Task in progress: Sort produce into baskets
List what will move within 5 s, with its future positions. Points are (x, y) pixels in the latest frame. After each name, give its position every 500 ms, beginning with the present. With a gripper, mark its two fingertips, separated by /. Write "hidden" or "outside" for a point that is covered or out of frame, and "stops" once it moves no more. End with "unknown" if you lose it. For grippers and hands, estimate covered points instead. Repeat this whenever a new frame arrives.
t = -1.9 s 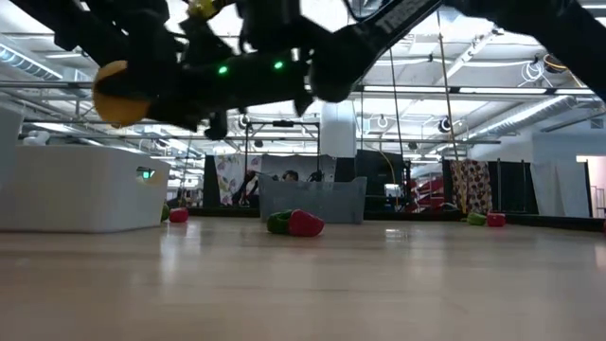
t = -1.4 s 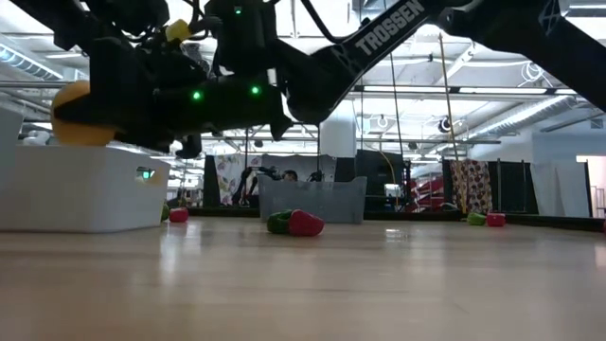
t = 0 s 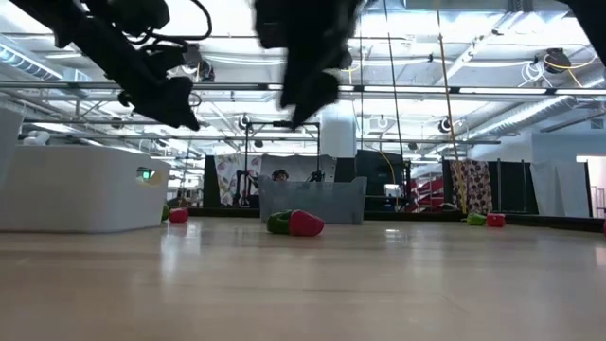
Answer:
robot's left gripper: (180, 126)/(199, 129) (219, 118)/(227, 103) (231, 40)/(226, 2) (241, 6)/outside outside outside outside (231, 5)/outside (229, 27)/outside (228, 36)/outside (220, 70)/(232, 61)
robot's right gripper: (286, 105)/(294, 128) (352, 89)/(345, 117) outside outside outside outside outside outside outside outside (484, 61)/(500, 93)

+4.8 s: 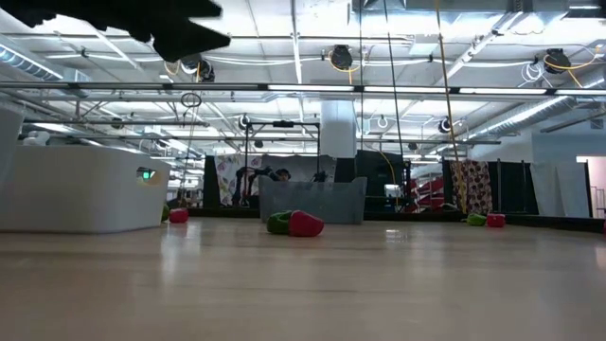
yellow lemon: hidden (360, 59) (190, 60) (120, 94) (95, 132) (98, 143) stops
robot's left gripper: (230, 41)/(221, 12) (201, 96)/(220, 101) (174, 104)/(193, 124) (168, 107)/(185, 129) (167, 108)/(185, 129) (169, 112)/(185, 133) (181, 124)/(196, 140) (241, 87)/(234, 60) (238, 108)/(223, 79) (243, 104)/(225, 72) (241, 108)/(222, 76)
robot's right gripper: outside (311, 47)/(328, 72) (187, 36)/(204, 64) (93, 74)/(122, 95) (74, 90)/(117, 114) (112, 62)/(150, 90) (258, 88)/(278, 112) (315, 118)/(330, 128) (304, 179)/(321, 167) (295, 224)/(313, 210) (296, 226)/(310, 219)

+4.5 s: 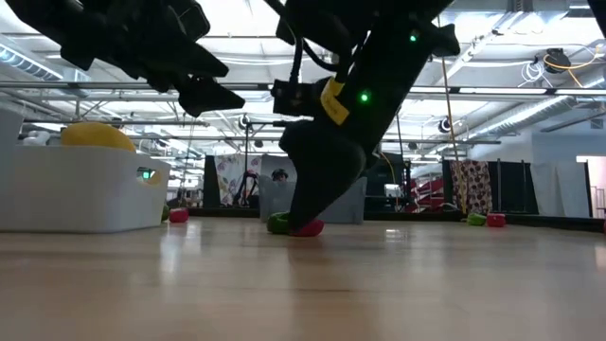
red pepper: (306, 224) (309, 219) (312, 215) (311, 144) (314, 145) (325, 160) (328, 206) (329, 215) stops
robot's left gripper: (243, 104)/(225, 72) (241, 108)/(222, 76) (237, 114)/(218, 84) (237, 114)/(219, 84) (238, 114)/(220, 86) (238, 114)/(220, 86) (238, 114)/(220, 86) (238, 115)/(220, 86) (229, 127)/(210, 99) stops
robot's right gripper: (295, 224)/(313, 210) (296, 226)/(310, 219) (309, 232)/(314, 230) (308, 140)/(312, 141) (310, 150)/(315, 150) (317, 157)/(326, 158) (325, 142)/(340, 147) (436, 122)/(446, 124) (533, 151)/(548, 148) (590, 197)/outside (589, 203)/outside

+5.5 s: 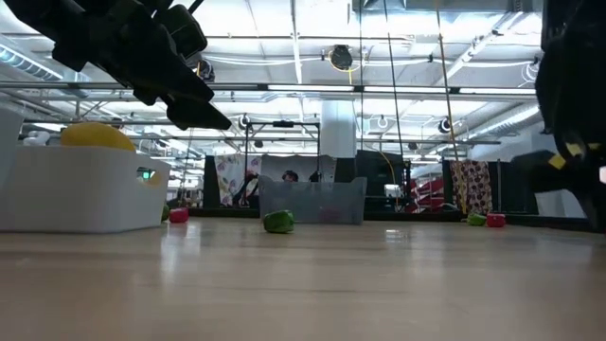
red pepper: hidden hidden (552, 200) (401, 126) (335, 111) (330, 150) (320, 178) (307, 198) (296, 214) stops
robot's left gripper: (229, 126)/(210, 97) (230, 125)/(211, 95) (232, 121)/(213, 91) (232, 122)/(214, 90) (231, 122)/(213, 92) (232, 122)/(213, 92) (232, 122)/(213, 92) (228, 127)/(209, 99) (222, 139)/(208, 113) (228, 126)/(215, 95) (273, 42)/(266, 5)
robot's right gripper: outside (603, 244)/outside (546, 204)/(558, 203) (393, 132)/(401, 133) (328, 113)/(335, 115) (323, 149)/(329, 150) (310, 174)/(318, 175) (300, 172)/(317, 176) (315, 138)/(331, 145) (426, 118)/(435, 117) (448, 143)/(459, 141)

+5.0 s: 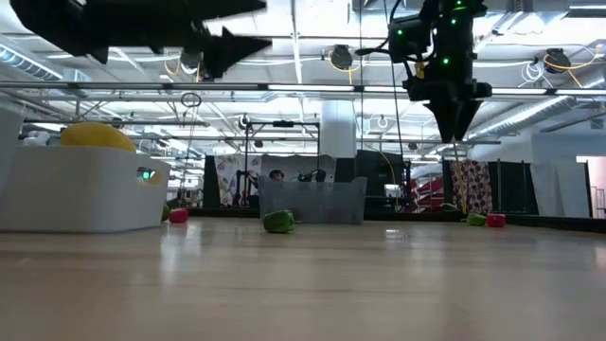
red pepper: (495, 220) (495, 220) (495, 220) (495, 220) (495, 220) (495, 220) (484, 218) (443, 206) (402, 207) (360, 209) (327, 210)
robot's left gripper: (273, 42)/(266, 5) (270, 86)/(274, 61) (209, 146)/(218, 137) (223, 131)/(228, 119) (227, 125)/(232, 112) (231, 118)/(236, 105) (231, 118)/(236, 105) (233, 116)/(238, 103) (233, 115)/(238, 102) (231, 116)/(238, 107) (222, 126)/(232, 120)
robot's right gripper: (448, 143)/(459, 141) (457, 148)/(472, 146) (470, 193)/(490, 190) (481, 207)/(503, 203) (486, 218)/(508, 215) (478, 224)/(498, 223) (481, 224)/(489, 224) (419, 193)/(426, 196) (330, 135)/(335, 140) (320, 146)/(326, 151) (321, 146)/(331, 153)

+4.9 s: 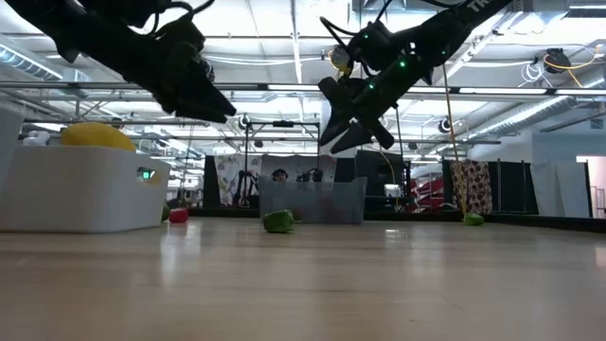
red pepper: (178, 215) (178, 215) (178, 215) (178, 215) (178, 215) (178, 215) (179, 213) (182, 210) (236, 181) (291, 153) (307, 200)
robot's left gripper: (227, 120)/(235, 113) (215, 135)/(229, 127) (192, 159)/(213, 146) (187, 182)/(209, 177) (175, 203)/(197, 205) (174, 215)/(192, 220) (176, 218)/(188, 219) (182, 213)/(188, 215) (266, 153)/(274, 150) (299, 144)/(307, 140) (300, 159)/(313, 156)
robot's right gripper: (319, 144)/(329, 151) (323, 152)/(332, 157) (386, 137)/(395, 137) (423, 166)/(431, 163) (430, 178)/(437, 174) (418, 174)/(426, 171) (418, 174)/(426, 171) (417, 174)/(425, 170) (412, 172)/(419, 168) stops

